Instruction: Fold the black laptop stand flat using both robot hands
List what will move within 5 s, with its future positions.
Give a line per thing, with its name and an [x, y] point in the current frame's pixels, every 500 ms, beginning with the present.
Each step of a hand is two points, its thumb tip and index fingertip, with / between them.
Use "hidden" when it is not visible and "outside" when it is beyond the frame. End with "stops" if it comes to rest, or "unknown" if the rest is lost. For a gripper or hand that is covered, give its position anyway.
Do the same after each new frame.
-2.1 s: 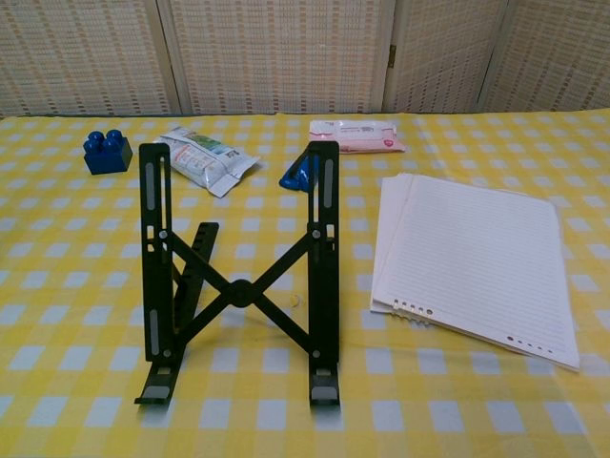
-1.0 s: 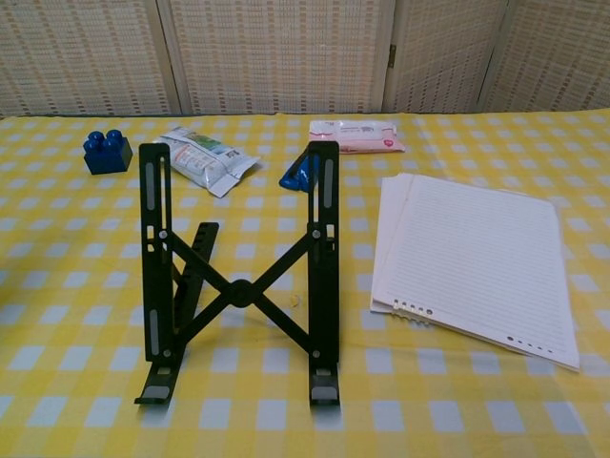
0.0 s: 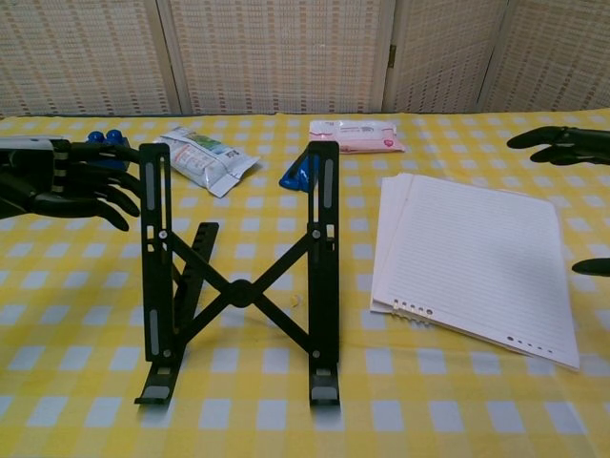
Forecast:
black laptop stand: [240, 275] [236, 277] [228, 285] [225, 289] [222, 294] [217, 306] [218, 308] [219, 310] [220, 312] stops
left robot hand: [128, 228]/[149, 162] [89, 210]/[131, 157] [40, 234]/[100, 171] [11, 258]/[81, 196] [1, 261]/[76, 208] [0, 257]/[76, 214] [3, 254]/[78, 213] [10, 256]/[84, 216] [15, 260]/[89, 221] [19, 264]/[93, 224] [19, 267]/[96, 218]
right robot hand: [573, 268]/[507, 144] [498, 283]/[438, 170] [427, 293]/[361, 179] [365, 325]/[278, 200] [359, 354]/[263, 229] [369, 384]/[266, 255] [380, 378]/[278, 266] [397, 356]/[293, 269] [404, 350]/[301, 273] [403, 364]/[305, 280] [416, 358]/[306, 264]

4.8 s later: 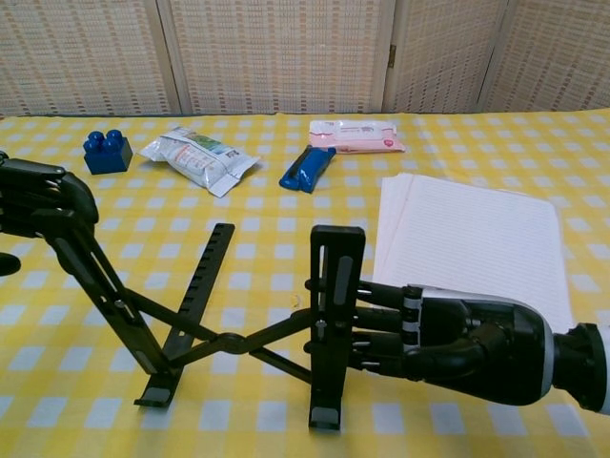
left robot hand: [20, 264]/[95, 224] [16, 271]/[99, 206] [19, 290]/[94, 216] [46, 324]/[95, 265] [89, 357]/[132, 296] [122, 368]/[161, 309] [132, 369]/[169, 312] [135, 365]/[171, 313] [135, 363]/[170, 314] stops
right robot hand: [403, 366]/[305, 284] [441, 341]/[309, 224] [477, 291]/[326, 160] [487, 246]/[349, 131] [471, 251]/[351, 146] [468, 251]/[356, 150] [472, 251]/[361, 152] [474, 253]/[364, 155] [477, 256]/[366, 157] [481, 258]/[369, 157] [481, 273]/[370, 166]

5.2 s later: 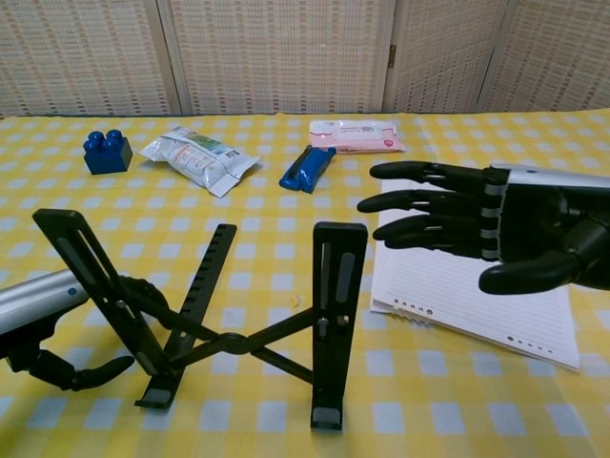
black laptop stand: [220, 316] [220, 316] [220, 316] [255, 307] [255, 317] [255, 317] [255, 317] [255, 317] [255, 317] [248, 315] [243, 315]
left robot hand: [133, 359]/[168, 310] [105, 343]/[165, 265] [64, 303]/[125, 224] [51, 247]/[109, 171] [71, 210]/[124, 152] [118, 235]/[173, 172] [159, 252]/[212, 188] [181, 265]/[231, 199] [185, 266]/[233, 198] stops
right robot hand: [479, 283]/[370, 172] [443, 398]/[335, 258] [330, 369]/[266, 239] [330, 189]/[333, 85] [387, 208]/[352, 77] [402, 320]/[312, 215] [391, 330]/[296, 244] [376, 335]/[284, 257] [349, 337]/[261, 260] [332, 337]/[246, 260] [319, 338]/[231, 260]

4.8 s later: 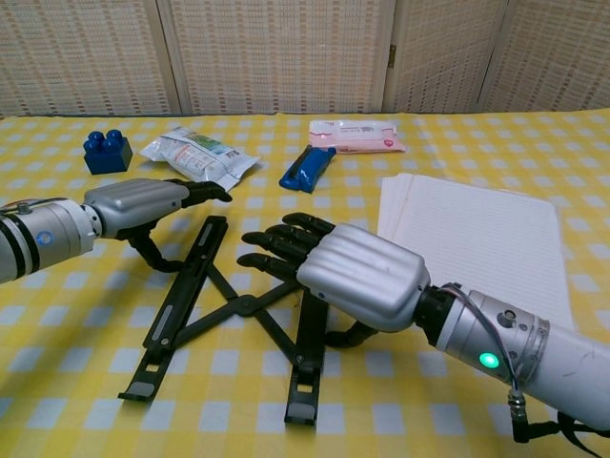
black laptop stand: [243, 314] [242, 318] [237, 329] [236, 334] [237, 337] [237, 336] [235, 334] [236, 331] [241, 328] stops
left robot hand: [184, 266]/[232, 199] [193, 272]/[239, 206] [206, 277]/[249, 211] [207, 278]/[256, 210] [193, 264]/[238, 189] [169, 239]/[206, 161] [159, 236]/[195, 158] [152, 235]/[187, 157] [148, 227]/[183, 148] [108, 191]/[137, 106] [9, 145]/[30, 45]
right robot hand: [324, 339]/[237, 260] [311, 337]/[221, 260] [288, 338]/[192, 261] [277, 340]/[176, 265] [283, 346]/[179, 273] [288, 375]/[177, 315] [277, 358]/[179, 314] [266, 345]/[193, 315] [271, 325]/[211, 294] [340, 258]/[252, 185] [510, 167]/[450, 63]

